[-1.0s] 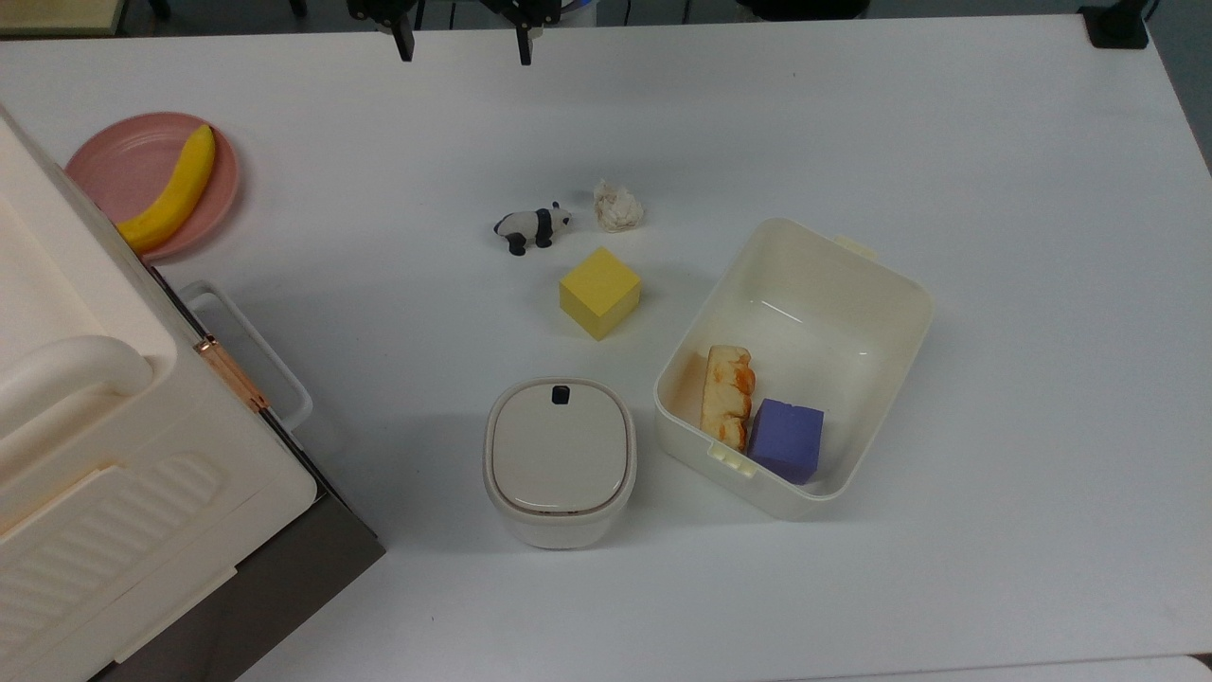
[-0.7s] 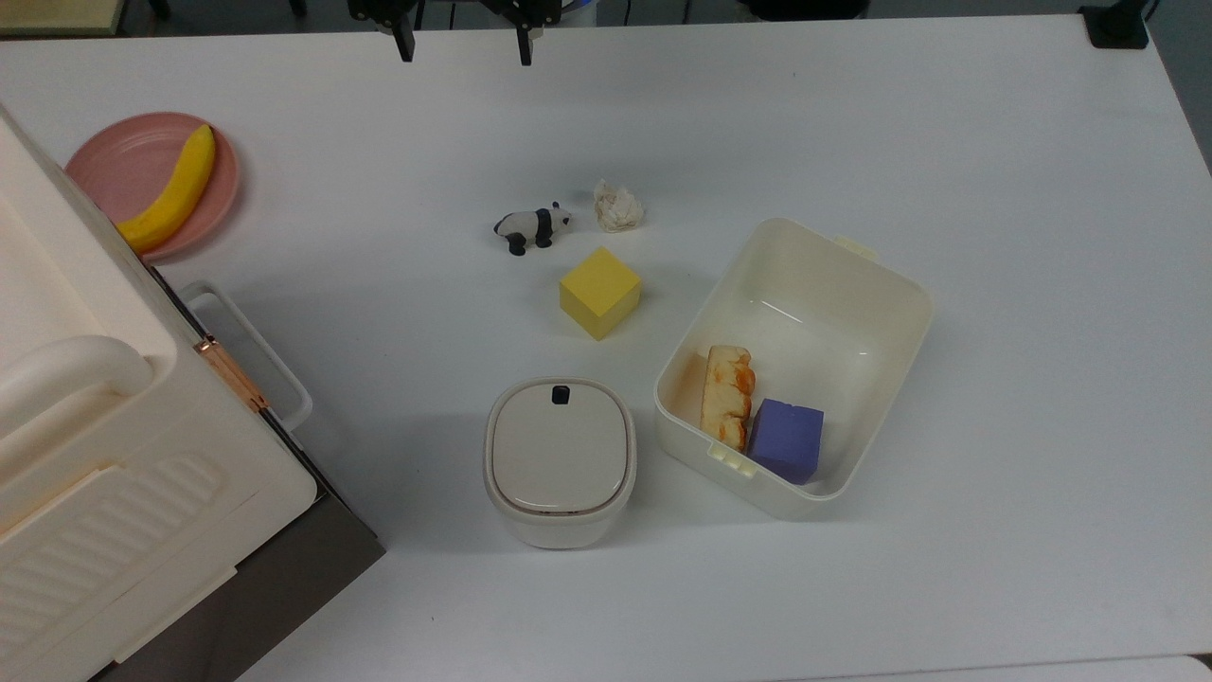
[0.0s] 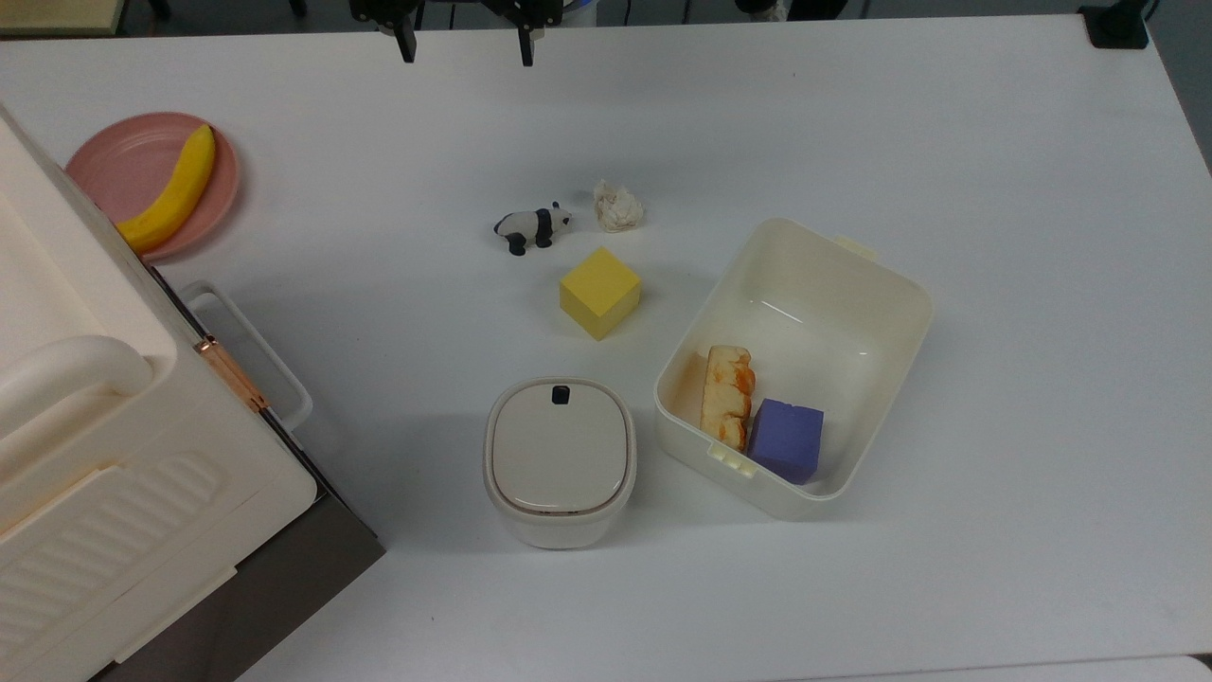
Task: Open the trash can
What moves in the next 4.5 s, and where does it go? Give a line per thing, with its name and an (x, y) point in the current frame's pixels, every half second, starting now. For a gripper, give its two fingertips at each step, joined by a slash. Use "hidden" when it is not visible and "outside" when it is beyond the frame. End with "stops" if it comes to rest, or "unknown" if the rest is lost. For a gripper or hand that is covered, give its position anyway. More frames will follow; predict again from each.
gripper: (417, 60)/(524, 63) (445, 79)/(510, 78) (497, 128)/(498, 128) (546, 275)/(547, 274) (561, 382)/(562, 382) (561, 409)/(562, 409) (545, 385)/(546, 385) (478, 195)/(512, 196) (427, 123)/(533, 120) (423, 113)/(528, 110)

